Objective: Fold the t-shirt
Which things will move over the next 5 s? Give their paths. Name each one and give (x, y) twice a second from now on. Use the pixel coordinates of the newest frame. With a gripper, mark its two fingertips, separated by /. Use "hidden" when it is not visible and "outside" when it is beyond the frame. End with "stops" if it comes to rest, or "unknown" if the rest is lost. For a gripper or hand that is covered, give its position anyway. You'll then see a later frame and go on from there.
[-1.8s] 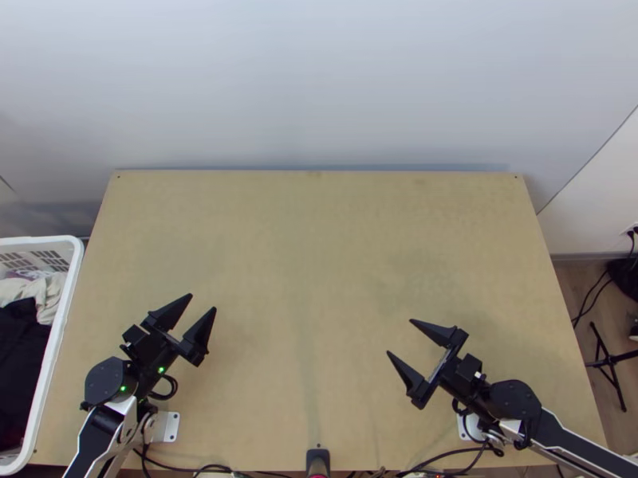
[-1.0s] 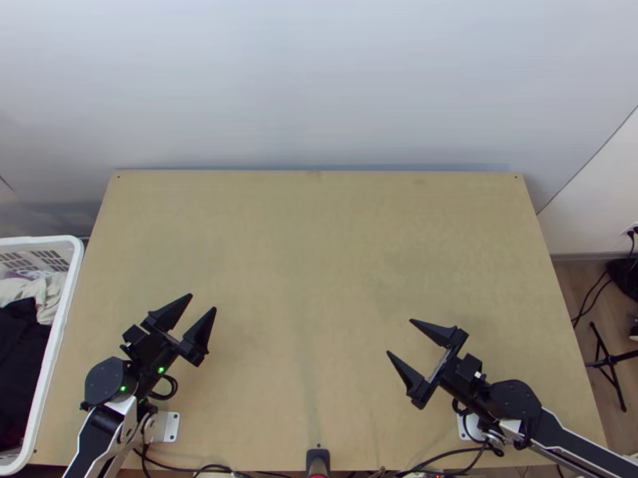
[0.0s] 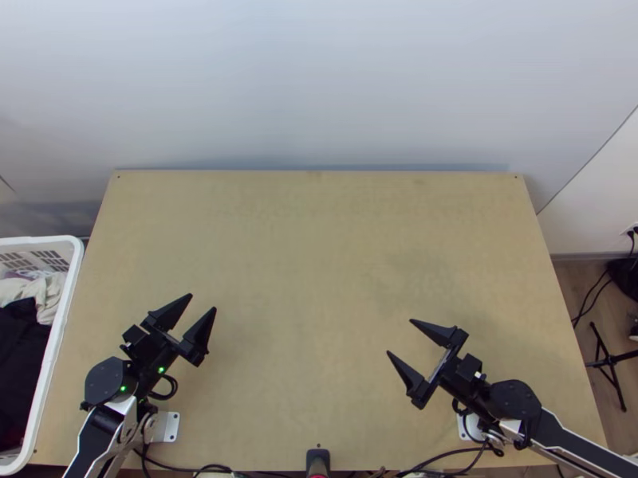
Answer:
robot's left gripper: (198, 299)/(223, 313) (198, 299)/(223, 313) (198, 300)/(221, 312) (164, 291)/(194, 293) (157, 286)/(193, 296) (104, 229)/(151, 239) (43, 252)/(90, 252) outside/(40, 284) outside/(22, 285) outside/(5, 295) outside
robot's right gripper: (383, 354)/(409, 320) (383, 354)/(409, 320) (383, 354)/(409, 320) (397, 331)/(430, 302) (428, 302)/(468, 285) (482, 258)/(534, 250) (495, 182)/(546, 177) (479, 148)/(524, 152) (461, 132)/(504, 137) (459, 118)/(503, 121) (458, 118)/(504, 120)

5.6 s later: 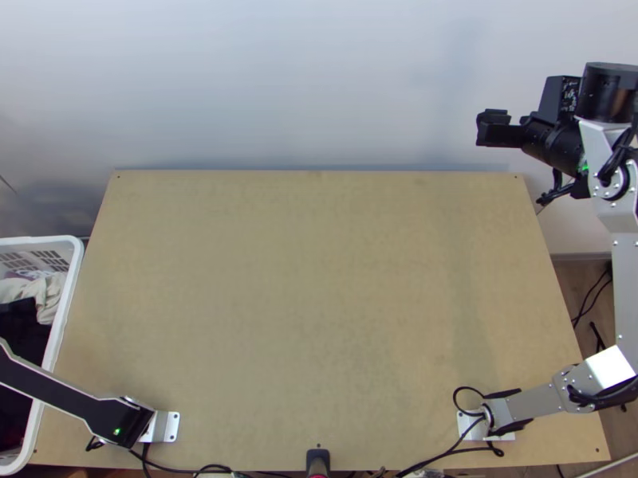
black t-shirt: (18, 363) (17, 358) (35, 311) (152, 269) (242, 276) (262, 288) stops
robot's left gripper: outside outside (69, 228)/(69, 228) (194, 206)/(194, 206) (342, 235)/(342, 235) (407, 265)/(421, 289) (322, 227)/(336, 253) (206, 250)/(221, 272) (134, 294)/(152, 313) (136, 318)/(155, 336) (150, 320)/(166, 330)
robot's right gripper: (467, 115)/(515, 117) (467, 115)/(515, 117) (475, 134)/(523, 134) (530, 173)/(581, 180) (594, 217)/outside (606, 244)/outside (560, 243)/(611, 252) (489, 242)/(534, 235) (441, 242)/(480, 226) (441, 236)/(480, 220) (452, 233)/(494, 217)

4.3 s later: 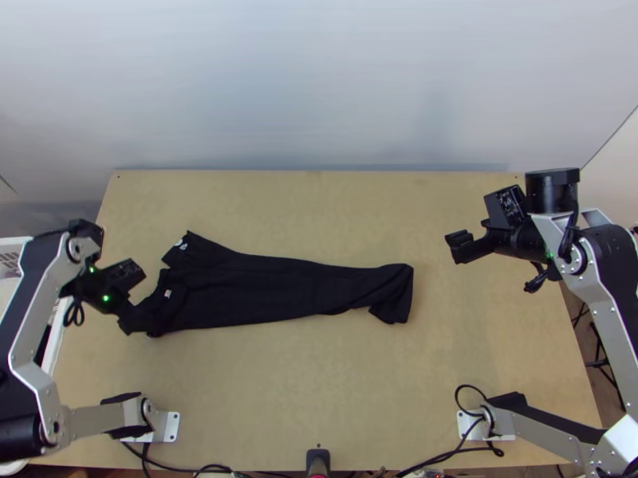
black t-shirt: (262, 288) (262, 288) (262, 288) (263, 287) (278, 284) (344, 285) (357, 293) (359, 300) stops
robot's left gripper: (133, 312)/(151, 331) (144, 321)/(165, 337) (159, 314)/(167, 319) (173, 305)/(173, 305) (256, 231)/(256, 231) (417, 280)/(417, 280) (439, 313)/(450, 351) (392, 317)/(400, 351) (295, 256)/(310, 286) (231, 253)/(253, 279) (209, 256)/(234, 279)
robot's right gripper: (439, 238)/(478, 221) (449, 233)/(489, 216) (458, 236)/(500, 220) (470, 238)/(514, 224) (533, 244)/(581, 246) (584, 276)/(635, 292) (580, 287)/(631, 305) (538, 285)/(586, 293) (471, 294)/(505, 285) (412, 277)/(429, 267) (367, 262)/(380, 254)

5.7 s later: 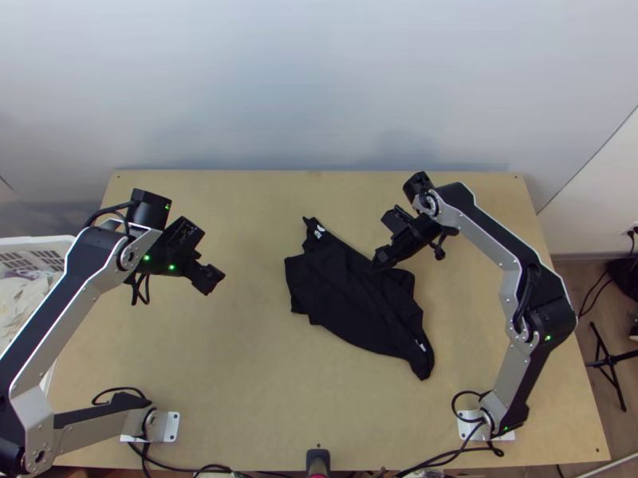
black t-shirt: (359, 300) (359, 300) (359, 299) (360, 290) (362, 276) (370, 280) (377, 285) (382, 288) (382, 288) (381, 280) (367, 259)
robot's left gripper: (201, 257)/(226, 279) (200, 255)/(226, 277) (199, 256)/(224, 277) (216, 257)/(240, 279) (261, 245)/(281, 268) (290, 245)/(307, 271) (265, 248)/(279, 276) (270, 251)/(278, 282) (281, 258)/(286, 280) (283, 261)/(283, 261) (235, 221)/(235, 221)
robot's right gripper: (365, 275)/(376, 269) (365, 274)/(377, 268) (366, 269)/(370, 267) (363, 254)/(363, 254) (388, 205)/(389, 205) (449, 221)/(449, 221) (456, 231)/(457, 231) (458, 230)/(458, 230) (459, 230)/(459, 230) (460, 229)/(460, 229) (481, 195)/(481, 195)

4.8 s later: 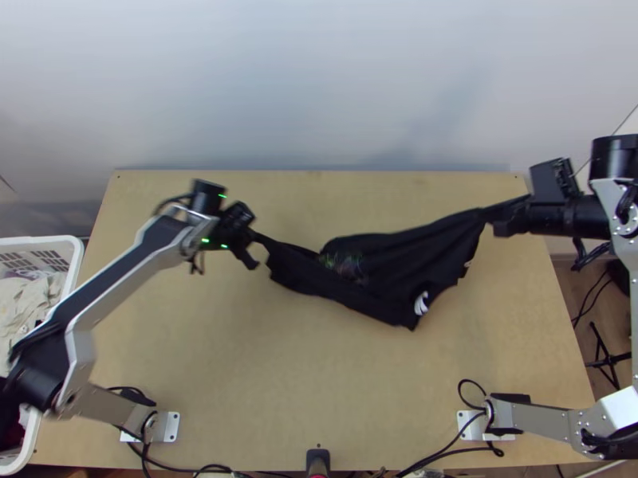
black t-shirt: (381, 268) (347, 246) (349, 293) (339, 309) (337, 309) (337, 309) (337, 309) (337, 309) (337, 308) (336, 307) (318, 298)
robot's left gripper: (259, 238)/(259, 238) (202, 220)/(202, 220) (219, 307)/(219, 307) (241, 310)/(257, 340) (233, 264)/(246, 293) (221, 261)/(228, 289) (227, 258)/(236, 285) (235, 269)/(242, 292) (242, 279)/(246, 290) (235, 277)/(235, 277) (174, 247)/(174, 247)
robot's right gripper: (470, 212)/(470, 212) (485, 196)/(485, 196) (484, 247)/(484, 247) (483, 259)/(484, 259) (469, 255)/(469, 255) (465, 252)/(465, 252) (465, 254)/(465, 254) (465, 254)/(465, 254) (468, 255)/(468, 255) (471, 254)/(471, 254) (476, 242)/(476, 242)

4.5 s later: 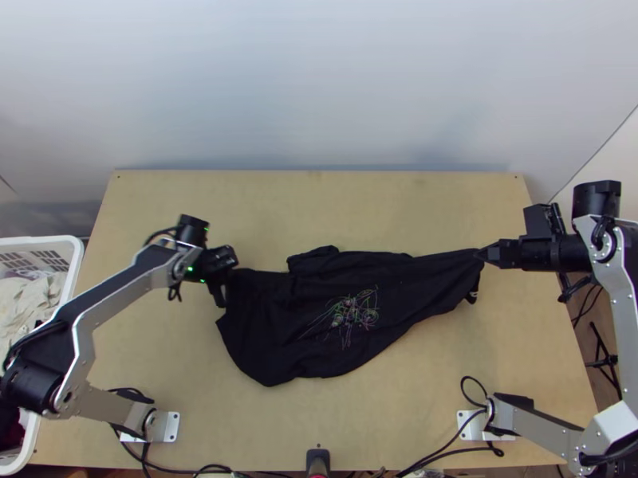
black t-shirt: (336, 307) (318, 298) (303, 292) (295, 295) (292, 298) (291, 299) (291, 299) (291, 299) (290, 291) (290, 284) (289, 277)
robot's left gripper: (235, 277)/(235, 277) (174, 247)/(174, 247) (88, 228)/(88, 228) (118, 292)/(118, 292) (133, 287)/(153, 311) (196, 222)/(209, 248) (255, 210)/(260, 235) (252, 204)/(255, 230) (252, 204)/(256, 229) (255, 214)/(255, 215) (224, 177)/(224, 177)
robot's right gripper: (471, 254)/(471, 254) (476, 242)/(476, 242) (495, 218)/(495, 218) (474, 261)/(474, 261) (466, 279)/(466, 279) (459, 283)/(459, 283) (463, 281)/(463, 281) (465, 278)/(465, 278) (465, 278)/(465, 278) (467, 277)/(467, 277) (475, 252)/(475, 252)

